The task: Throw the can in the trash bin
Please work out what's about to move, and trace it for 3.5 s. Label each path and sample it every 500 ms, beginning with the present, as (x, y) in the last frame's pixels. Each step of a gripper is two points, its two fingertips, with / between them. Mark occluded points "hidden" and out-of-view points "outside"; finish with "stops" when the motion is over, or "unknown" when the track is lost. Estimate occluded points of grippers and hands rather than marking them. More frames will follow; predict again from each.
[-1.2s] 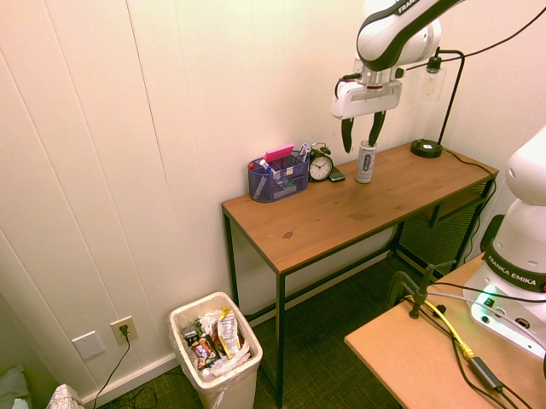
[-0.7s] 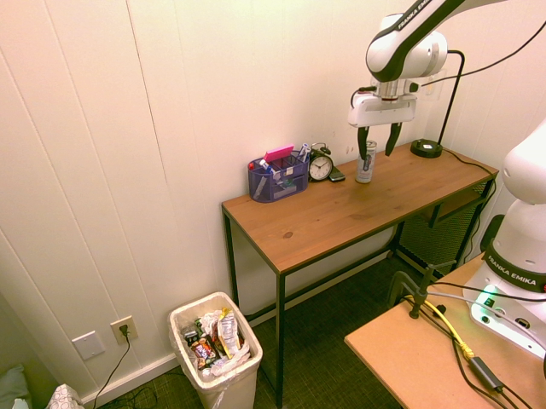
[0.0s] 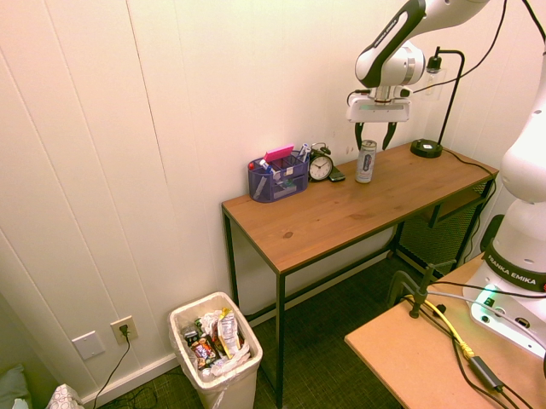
silver drink can: (365, 162) (364, 162) (363, 162) (351, 159) (294, 146) (237, 133) (213, 205) (197, 299)
robot gripper: (360, 151)/(384, 150) (359, 152)/(381, 151) (359, 153)/(378, 152) (347, 151)/(364, 150) (288, 138)/(308, 135) (230, 124)/(252, 120) (204, 131)/(228, 125) (186, 144)/(213, 135)

